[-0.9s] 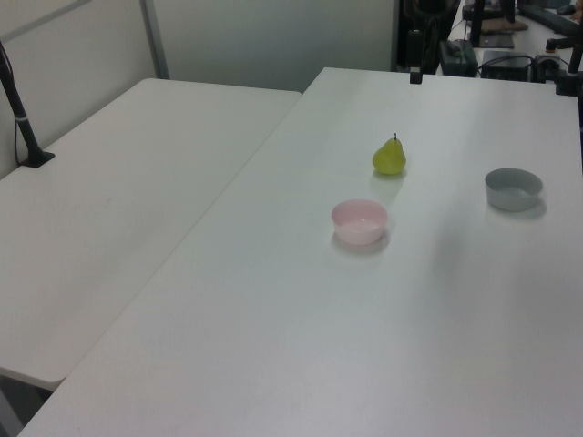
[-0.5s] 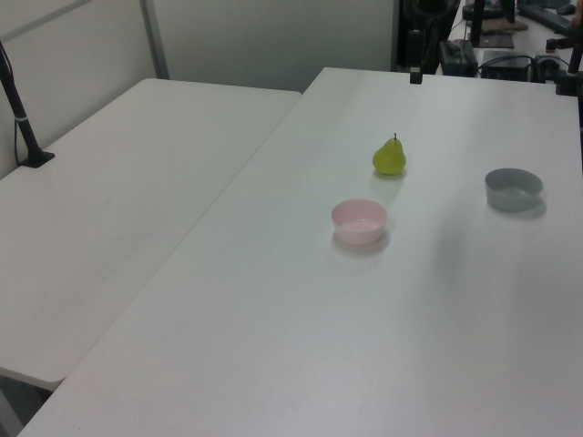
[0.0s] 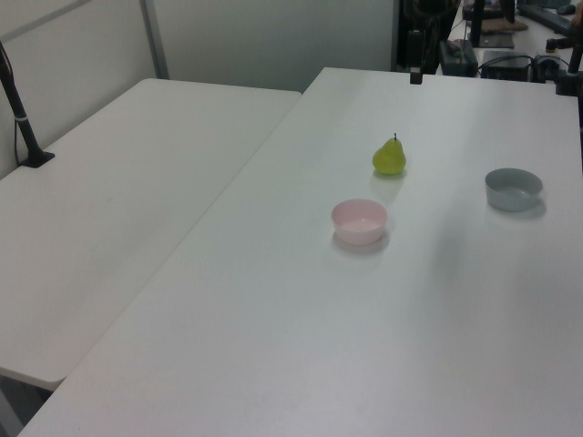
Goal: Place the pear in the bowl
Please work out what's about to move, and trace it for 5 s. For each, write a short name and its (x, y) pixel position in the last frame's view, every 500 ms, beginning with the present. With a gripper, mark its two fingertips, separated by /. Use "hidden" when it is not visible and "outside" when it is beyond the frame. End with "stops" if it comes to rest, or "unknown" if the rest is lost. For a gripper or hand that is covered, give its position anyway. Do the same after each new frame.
green pear: (389, 158) (389, 158) (389, 158) (389, 158) (389, 158) (389, 158) (389, 158) (389, 158) (388, 159) (391, 145) (397, 118)
gripper: (427, 64)/(416, 83) (434, 54)/(426, 72) (434, 47)/(426, 64) (419, 58)/(411, 75) (402, 80)/(395, 98) (398, 119)/(392, 138) (393, 141)/(388, 161) (394, 146)/(391, 164) (394, 149)/(391, 163) (396, 143)/(393, 157) (403, 100)/(399, 113)

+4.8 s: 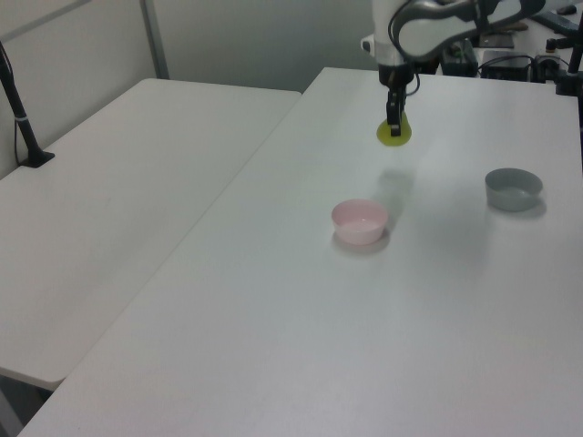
green pear: (394, 129) (402, 96) (392, 95) (375, 120) (366, 139) (360, 166) (359, 192) (360, 207) (361, 212) stops
gripper: (400, 121)/(396, 135) (412, 77)/(407, 90) (398, 86)/(394, 99) (380, 109)/(376, 124) (372, 131)/(368, 147) (363, 156)/(360, 172) (363, 186)/(360, 203) (363, 198)/(361, 216) (365, 201)/(362, 219) (365, 196)/(362, 220) (364, 178)/(359, 205)

